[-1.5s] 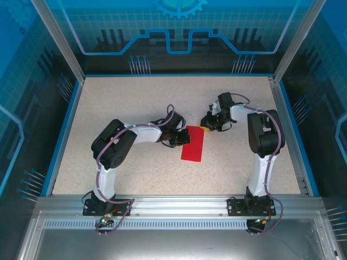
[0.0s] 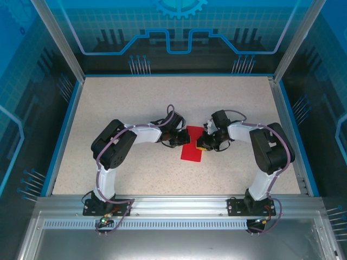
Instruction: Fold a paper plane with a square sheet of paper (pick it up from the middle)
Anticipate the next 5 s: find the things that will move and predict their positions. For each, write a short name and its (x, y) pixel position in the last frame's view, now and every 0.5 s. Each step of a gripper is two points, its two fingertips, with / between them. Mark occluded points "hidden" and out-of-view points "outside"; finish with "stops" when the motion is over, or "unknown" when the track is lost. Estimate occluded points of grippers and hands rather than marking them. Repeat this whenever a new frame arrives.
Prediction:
left gripper: (189, 142)/(188, 142) (189, 142)/(188, 142) (189, 142)/(188, 142) (189, 142)/(188, 142) (189, 142)/(188, 142) (189, 142)/(188, 142) (191, 142)/(187, 143) (188, 137)/(180, 141) (187, 136)/(177, 141) (188, 139)/(178, 143) (189, 140)/(179, 144)
right gripper: (196, 147)/(202, 149) (197, 150)/(202, 151) (197, 154)/(202, 156) (196, 159)/(201, 161) (200, 143)/(205, 145) (202, 130)/(206, 132) (202, 128)/(206, 130) (199, 137)/(205, 139) (196, 145)/(204, 146) (197, 147)/(205, 148) (197, 147)/(204, 149)

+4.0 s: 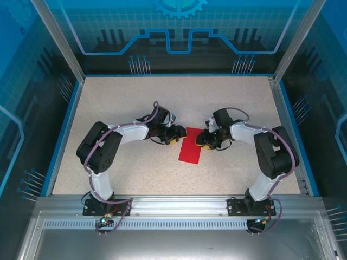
left gripper: (187, 136)/(177, 141) (188, 139)/(178, 143) (189, 140)/(179, 144) (189, 140)/(179, 144) (191, 140)/(181, 144) stops

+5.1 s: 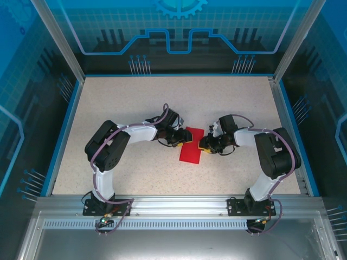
right gripper: (198, 148)/(205, 150) (195, 148)/(198, 147) (188, 158)/(189, 157) (183, 166)/(185, 165) (183, 167)/(185, 166) (184, 165)/(187, 164) (192, 159)/(194, 157) (198, 154)/(199, 151) (199, 151)/(199, 149) stops

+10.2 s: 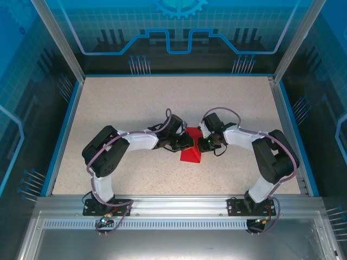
right gripper: (198, 149)/(199, 148) (198, 149)/(199, 148) (198, 149)/(199, 148) (198, 149)/(199, 147) (198, 148)/(198, 147) (197, 150)/(198, 148) (195, 153)/(197, 153) (193, 156)/(196, 156) (194, 157)/(198, 158) stops

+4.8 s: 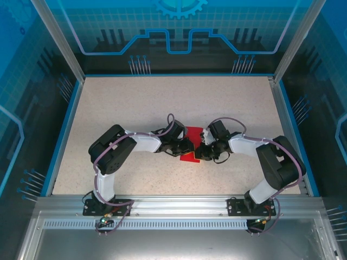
left gripper: (194, 151)/(190, 152) (194, 151)/(190, 152) (194, 151)/(191, 153) (195, 151)/(191, 153) (194, 150)/(190, 151) (193, 146)/(189, 148) (190, 143)/(187, 145) (183, 138)/(179, 140) (189, 142)/(186, 144) (193, 145)/(190, 146) (193, 145)/(190, 147)

